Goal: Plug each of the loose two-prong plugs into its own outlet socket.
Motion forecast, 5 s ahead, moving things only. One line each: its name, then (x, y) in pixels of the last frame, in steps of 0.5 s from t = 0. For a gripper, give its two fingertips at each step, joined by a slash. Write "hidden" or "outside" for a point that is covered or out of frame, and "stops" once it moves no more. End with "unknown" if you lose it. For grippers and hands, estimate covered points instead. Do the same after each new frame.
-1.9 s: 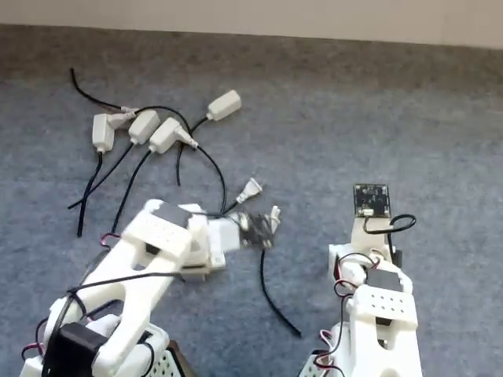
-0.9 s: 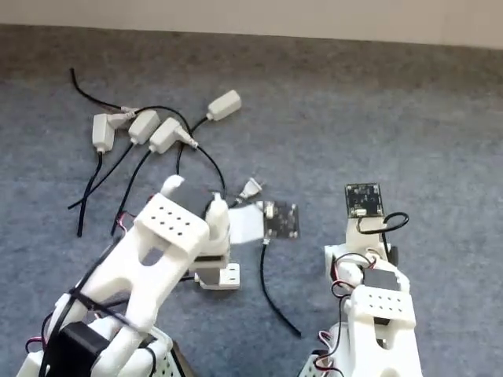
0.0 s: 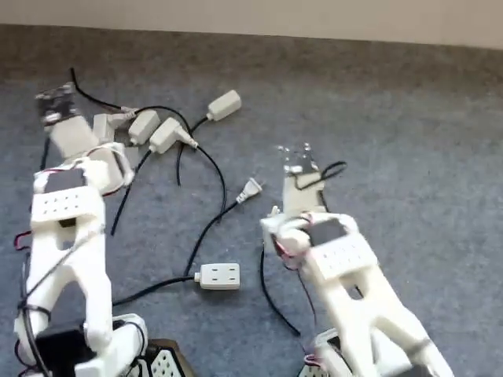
white two-prong plug with black cord: (272, 225) hidden hidden hidden hidden hidden hidden hidden hidden (234, 245) (244, 235)
left gripper: (112, 170)/(132, 159) (116, 181)/(136, 172) (118, 187)/(139, 179) (119, 187)/(139, 179) (119, 187)/(139, 179) (124, 187)/(145, 182) (129, 186)/(151, 184) (168, 191)/(191, 195) (181, 224)/(200, 232) (197, 224)/(215, 235) (186, 223)/(203, 236)
right gripper: (281, 228)/(303, 225) (263, 227)/(283, 224) (257, 226)/(273, 224) (262, 227)/(274, 226) (261, 230)/(273, 229) (272, 229)/(285, 226) (283, 227)/(296, 223) (262, 250)/(273, 242) (230, 272)/(239, 262) (226, 260)/(234, 249) (233, 241)/(241, 231)

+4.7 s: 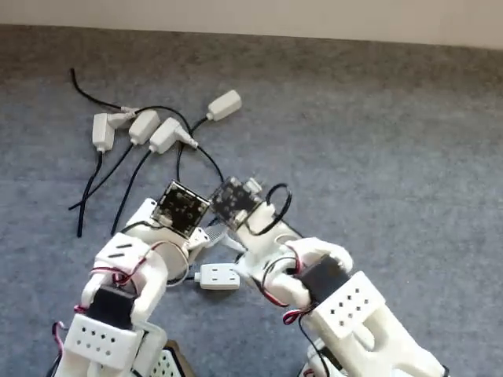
white two-prong plug with black cord: (234, 245) hidden hidden hidden hidden hidden hidden hidden hidden hidden (238, 274)
left gripper: (206, 220)/(224, 232) (169, 212)/(186, 220) (132, 186)/(149, 185) (112, 172)/(129, 166) (112, 173)/(129, 166) (112, 173)/(129, 166) (112, 173)/(129, 166) (112, 173)/(129, 166) (112, 173)/(129, 166) (125, 180)/(144, 176) (153, 194)/(176, 200)
right gripper: (227, 251)/(235, 240) (232, 241)/(242, 232) (231, 241)/(243, 234) (225, 246)/(238, 241) (218, 254)/(231, 251) (219, 257)/(232, 253) (223, 263)/(236, 260) (214, 267)/(228, 264) (221, 273)/(234, 269) (244, 248)/(261, 244) (295, 189)/(318, 184)

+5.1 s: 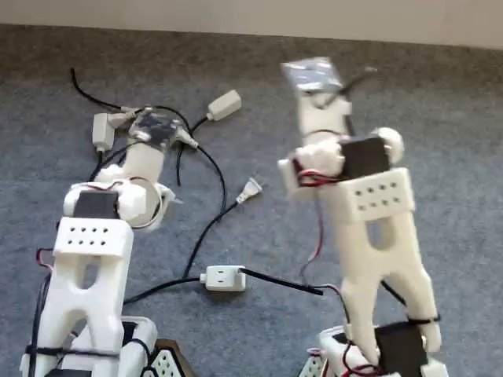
white outlet socket with black cord: (225, 278) (225, 278) (226, 285) (225, 275) (189, 196) hidden hidden (124, 163) stops
white two-prong plug with black cord: (238, 274) (238, 274) (241, 297) (240, 292) (214, 204) (180, 183) (145, 163) hidden hidden hidden (145, 167)
white outlet socket with black cord: (224, 105) (224, 105) (224, 105) (224, 105) (224, 105) (224, 105) (224, 105) (224, 106) (230, 113) (234, 113) (236, 113)
left gripper: (157, 196)/(181, 203) (179, 243)/(194, 269) (215, 273)/(215, 298) (215, 264)/(215, 288) (173, 191)/(182, 212) (145, 165)/(159, 183) (118, 138)/(135, 154) (188, 107)/(219, 112) (198, 115)/(221, 126) (203, 116)/(225, 124) (206, 118)/(229, 126)
right gripper: (302, 181)/(326, 176) (337, 251)/(358, 251) (336, 263)/(354, 263) stops

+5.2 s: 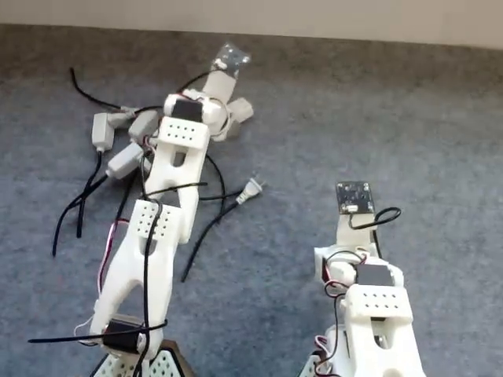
white outlet socket with black cord: (237, 112) (241, 112) (243, 90) (246, 73) (248, 71) (248, 71) (250, 71) (250, 74) (224, 129) (198, 184) hidden
left gripper: (211, 126)/(235, 134) (218, 117)/(233, 131) (213, 108)/(227, 124) (193, 106)/(209, 125) (198, 119)/(214, 138) (217, 126)/(232, 145) (226, 130)/(237, 145) (234, 135)/(240, 141) (209, 168)/(216, 175) (184, 201)/(192, 209) (165, 245)/(175, 257)

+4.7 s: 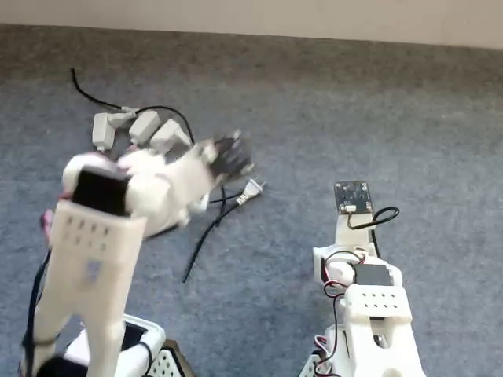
white outlet socket with black cord: (187, 206) hidden hidden (181, 242) (174, 247) (174, 248) (177, 249) (178, 250) (178, 239) (181, 228) (183, 236)
left gripper: (174, 214)/(182, 223) (159, 266)/(170, 280) (168, 260)/(181, 275) (180, 237)/(194, 250) (171, 231)/(185, 243) (163, 228)/(177, 239) (162, 242)/(176, 255) (159, 250)/(173, 263) (155, 229)/(170, 242) (158, 213)/(172, 225) (158, 220)/(172, 233)

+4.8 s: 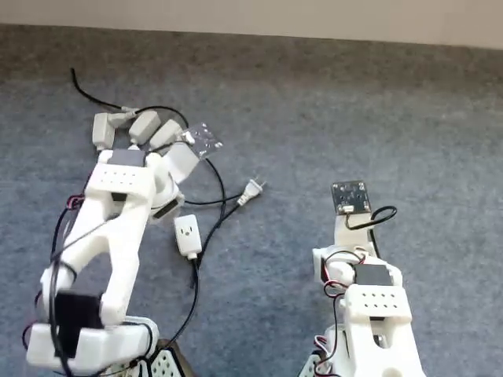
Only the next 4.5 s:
white outlet socket with black cord: (187, 236) (178, 236) (177, 236) (187, 236) (183, 241) (167, 257) (167, 255) (166, 263) (154, 293) (147, 311)
left gripper: (160, 212)/(174, 225) (153, 231)/(168, 245) (149, 232)/(165, 245) (156, 215)/(171, 227) (177, 234)/(190, 245) (158, 249)/(172, 260) (153, 250)/(166, 262) (153, 252)/(166, 263) (147, 269)/(160, 282) (141, 281)/(154, 295)

